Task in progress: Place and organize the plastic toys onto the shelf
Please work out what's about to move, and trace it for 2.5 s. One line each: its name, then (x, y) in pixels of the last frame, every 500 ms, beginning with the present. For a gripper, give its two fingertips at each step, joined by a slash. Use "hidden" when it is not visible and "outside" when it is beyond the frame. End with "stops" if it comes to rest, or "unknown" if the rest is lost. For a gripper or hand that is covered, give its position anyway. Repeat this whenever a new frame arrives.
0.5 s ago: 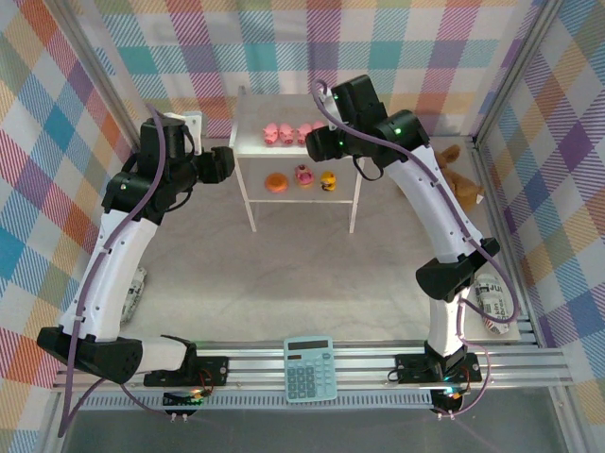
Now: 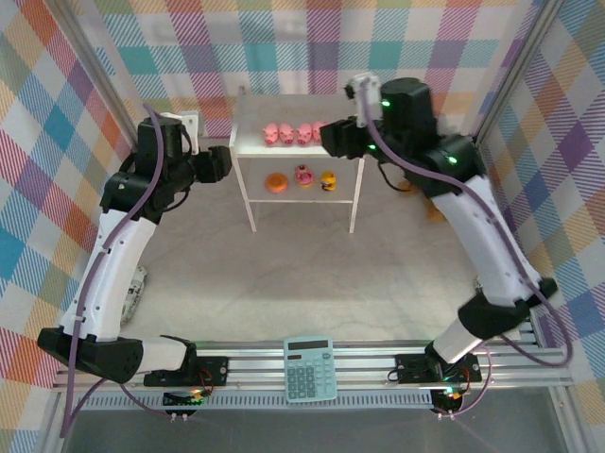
robot's left gripper: (198, 155)/(223, 154) (158, 184)/(197, 177) (178, 247)/(210, 241) (190, 226)/(222, 223) stops
robot's right gripper: (325, 129)/(349, 120) (443, 181)/(481, 194) (438, 201)/(472, 215) (427, 219)/(458, 229) (406, 221)/(437, 225) (398, 220)/(429, 220)

